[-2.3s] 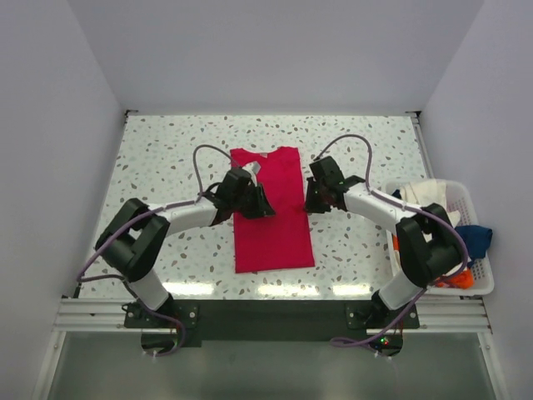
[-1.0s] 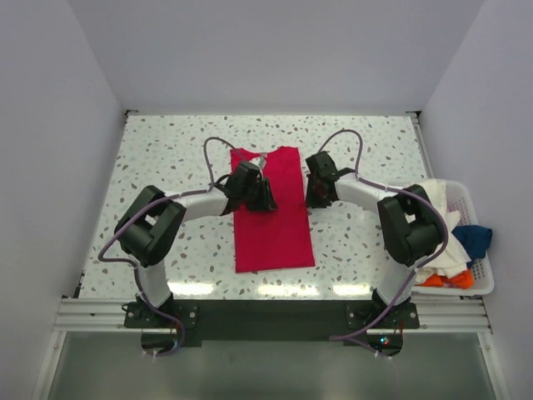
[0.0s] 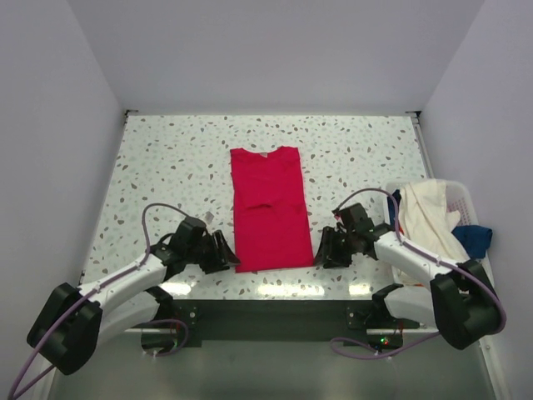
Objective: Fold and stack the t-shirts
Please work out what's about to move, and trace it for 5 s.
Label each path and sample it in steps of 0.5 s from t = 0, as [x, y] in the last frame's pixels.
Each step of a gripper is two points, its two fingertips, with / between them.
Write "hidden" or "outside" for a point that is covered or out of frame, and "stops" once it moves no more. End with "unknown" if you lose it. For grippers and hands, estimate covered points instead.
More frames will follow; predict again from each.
red t-shirt: [270, 211] [270, 211] [270, 211] [270, 209] [272, 210] [274, 211] [275, 206] [273, 195] [271, 186] [269, 180] [268, 178]
robot's left gripper: [229, 267]/[240, 261] [234, 271]/[242, 267] [236, 271]/[243, 268] [239, 266]/[240, 266] [239, 270]/[239, 270] [244, 263]/[244, 263] [246, 221]/[246, 221] [246, 174]/[247, 174] [237, 155]/[238, 154] [227, 147]/[235, 140] [250, 160]/[254, 158]
robot's right gripper: [313, 263]/[323, 266] [309, 263]/[317, 267] [307, 262]/[314, 265] [312, 262]/[312, 262] [312, 267]/[312, 267] [318, 268]/[318, 268] [310, 226]/[310, 226] [303, 173]/[303, 173] [289, 150]/[290, 150] [297, 144]/[305, 148] [283, 170]/[294, 171]

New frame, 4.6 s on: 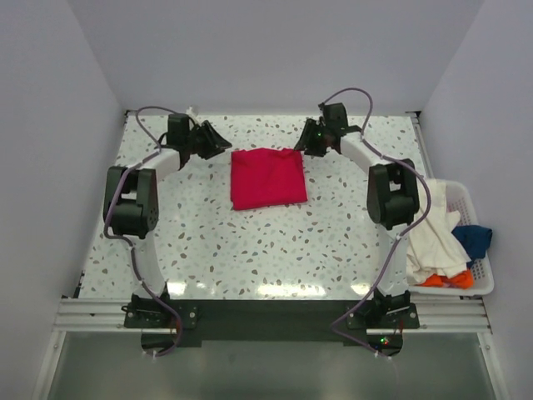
red t-shirt: [268, 178] [269, 179] [271, 196] [271, 217] [271, 217] [269, 217] [267, 217] [266, 217] [266, 217] [268, 215] [270, 211]
robot's left gripper: [226, 149]/[232, 144] [255, 166]/[259, 164] [253, 198]/[256, 197] [237, 221]/[241, 219] [232, 194]/[241, 190] [226, 202]/[236, 198] [226, 185]/[235, 182] [226, 187]/[235, 183] [228, 187]/[235, 184] [233, 185]/[233, 185] [236, 176]/[236, 176]
robot's right gripper: [294, 149]/[303, 152] [286, 174]/[297, 174] [292, 198]/[303, 197] [296, 224]/[309, 221] [308, 199]/[321, 199] [284, 194]/[296, 195] [289, 183]/[301, 184] [288, 181]/[297, 182] [288, 185]/[295, 185] [293, 186]/[293, 186] [301, 176]/[301, 176]

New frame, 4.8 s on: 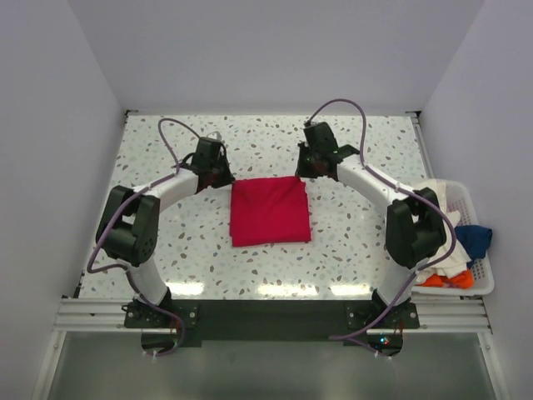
robot's left gripper: [234, 180]/[234, 180] [237, 179]/[237, 179] [227, 169]/[235, 166] [249, 184]/[251, 184] [245, 181]/[249, 180] [231, 179]/[247, 174] [227, 197]/[245, 192] [236, 194]/[250, 191] [238, 193]/[249, 191] [228, 201]/[245, 199] [240, 206]/[248, 204]
robot's right gripper: [298, 174]/[298, 174] [305, 182]/[305, 182] [302, 175]/[314, 177] [290, 196]/[299, 197] [294, 202]/[304, 203] [295, 185]/[302, 186] [305, 188]/[311, 189] [303, 186]/[308, 187] [296, 179]/[309, 181] [300, 170]/[315, 173] [305, 178]/[320, 180]

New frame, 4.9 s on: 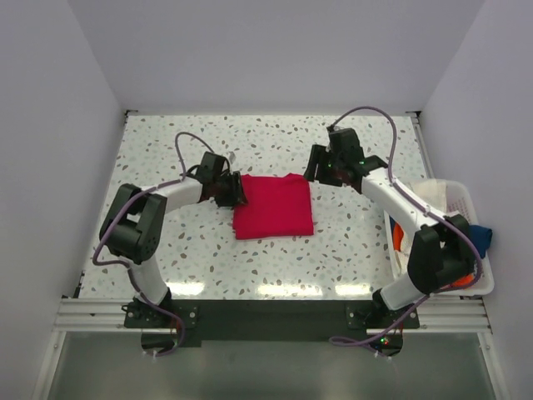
red t-shirt: [273, 207] [262, 197] [206, 173] [171, 153] [163, 142] [163, 139] [163, 138] [163, 140] [163, 142] [163, 141] [159, 138]
robot's left gripper: [238, 206]/[248, 204] [242, 197]/[242, 197] [180, 173]/[180, 173] [143, 151]/[144, 151] [132, 140]/[133, 139] [127, 136]/[134, 135] [114, 127]/[137, 122] [150, 151]/[171, 147] [160, 151]/[180, 147] [166, 152]/[185, 148] [163, 147]/[182, 142]
robot's right gripper: [304, 177]/[320, 179] [311, 188]/[326, 190] [312, 192]/[327, 194] [308, 199]/[322, 200] [306, 204]/[320, 204] [305, 205]/[319, 206] [304, 204]/[318, 205] [305, 208]/[318, 209] stops

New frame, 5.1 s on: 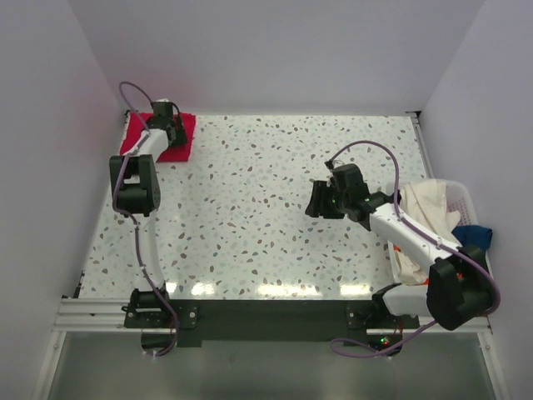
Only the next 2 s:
robot's left gripper: [162, 146]/[180, 141] [159, 144]/[180, 140] [163, 129]/[186, 124] [234, 198]/[258, 201] [247, 204]/[271, 210]
robot's right gripper: [306, 212]/[319, 212] [306, 212]/[319, 212] [306, 202]/[319, 203] [319, 196]/[333, 197] [326, 198]/[341, 199]

